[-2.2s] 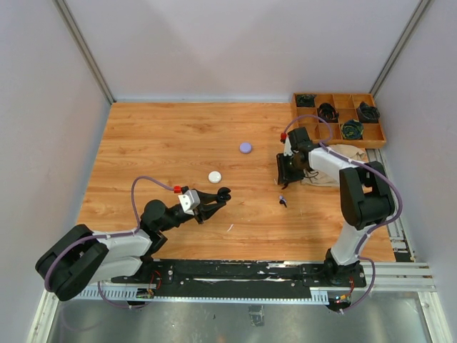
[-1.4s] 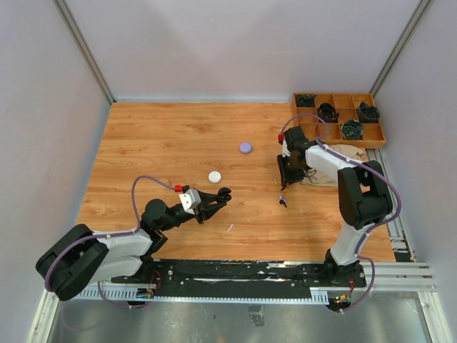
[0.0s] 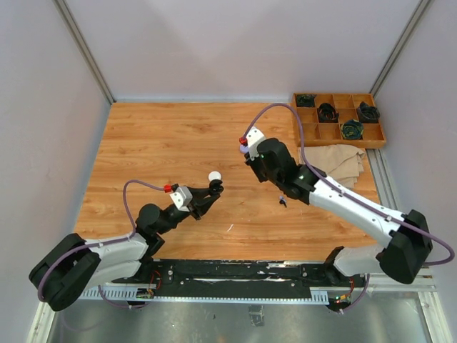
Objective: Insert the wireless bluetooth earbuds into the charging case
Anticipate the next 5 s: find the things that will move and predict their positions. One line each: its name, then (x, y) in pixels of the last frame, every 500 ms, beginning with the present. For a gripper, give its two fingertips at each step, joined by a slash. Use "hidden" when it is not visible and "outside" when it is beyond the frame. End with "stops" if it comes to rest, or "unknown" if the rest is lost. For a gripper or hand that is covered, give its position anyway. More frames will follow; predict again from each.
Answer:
robot's right gripper: (254, 165)/(257, 163) (234, 169)/(237, 165) (218, 182)/(220, 178) (210, 182)/(212, 178) (208, 185)/(210, 181) stops

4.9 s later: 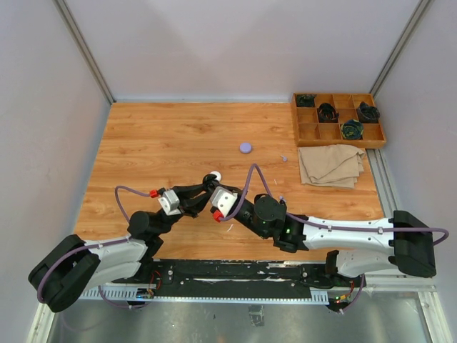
robot's right gripper: (208, 187)/(211, 182) (208, 186)/(212, 180) (207, 188)/(213, 179) (209, 196)/(218, 181) (222, 185)/(231, 170) (225, 185)/(234, 170) (221, 190)/(229, 175) (217, 195)/(223, 181) (213, 199)/(216, 188) (212, 197)/(214, 190) (209, 200)/(210, 192)

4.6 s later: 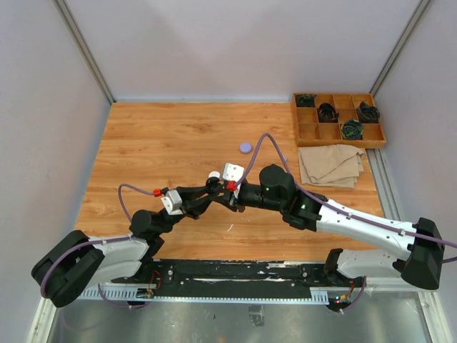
robot's right gripper: (211, 198)/(213, 191) (210, 198)/(212, 190) (243, 190)/(248, 183) (270, 200)/(277, 195) (276, 205)/(283, 202) (278, 205)/(284, 202) (278, 204)/(284, 201) (279, 205)/(284, 203) (277, 207)/(283, 205) stops

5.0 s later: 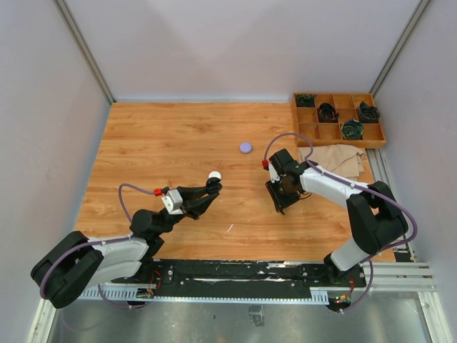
robot's right gripper: (277, 210)/(284, 207) (278, 210)/(283, 208) (279, 209)/(282, 208) (264, 191)/(266, 189) (243, 174)/(245, 172) (225, 181)/(227, 178) (218, 180)/(219, 177) (213, 184)/(215, 181) (214, 184)/(216, 181) (216, 186)/(218, 183) (226, 186)/(232, 177)

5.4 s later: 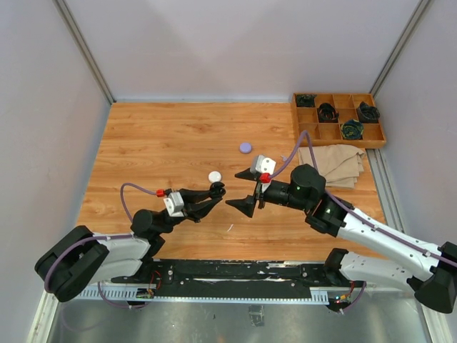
black charging case: (217, 190) (220, 195) (221, 196) (221, 195) (221, 192) (216, 186) (207, 187) (203, 186) stops
robot's left gripper: (219, 191)/(222, 197) (222, 197)/(224, 203) (222, 197)/(224, 203) (221, 195)/(224, 201) (221, 193)/(224, 198) (221, 185)/(224, 187) (205, 194)/(209, 193) (205, 188)/(208, 186) (202, 189)/(211, 181) (186, 194)/(201, 185) (165, 177)/(185, 168)
robot's right gripper: (226, 201)/(234, 176) (223, 214)/(224, 183) (221, 220)/(219, 190) (222, 219)/(220, 190) (227, 211)/(231, 182) (244, 201)/(259, 179) (254, 195)/(273, 178) (255, 194)/(275, 177) (255, 193)/(275, 177) (253, 195)/(273, 179) (256, 172)/(275, 158)

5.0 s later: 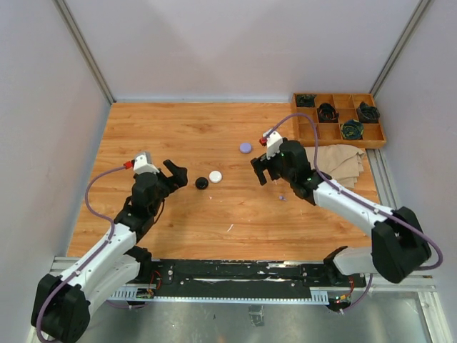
purple charging case: (246, 148) (246, 148) (246, 148) hidden hidden (244, 169) hidden (225, 190) (226, 191) (226, 191) hidden
robot's left gripper: (164, 176)/(184, 168) (155, 178)/(176, 171) (159, 177)/(180, 172) (162, 180)/(183, 175) (169, 179)/(190, 176) (185, 179)/(203, 179) (202, 182)/(216, 185) (212, 187)/(220, 190) (218, 191)/(222, 192) (221, 189)/(222, 189) (218, 185)/(219, 186)
robot's right gripper: (255, 170)/(275, 157) (244, 152)/(260, 139) (243, 155)/(254, 142) (243, 153)/(248, 144) (243, 163)/(248, 154) (241, 179)/(244, 169) (229, 194)/(230, 181) (222, 198)/(222, 183) (221, 198)/(220, 183) (221, 198)/(220, 178) (229, 190)/(233, 164)

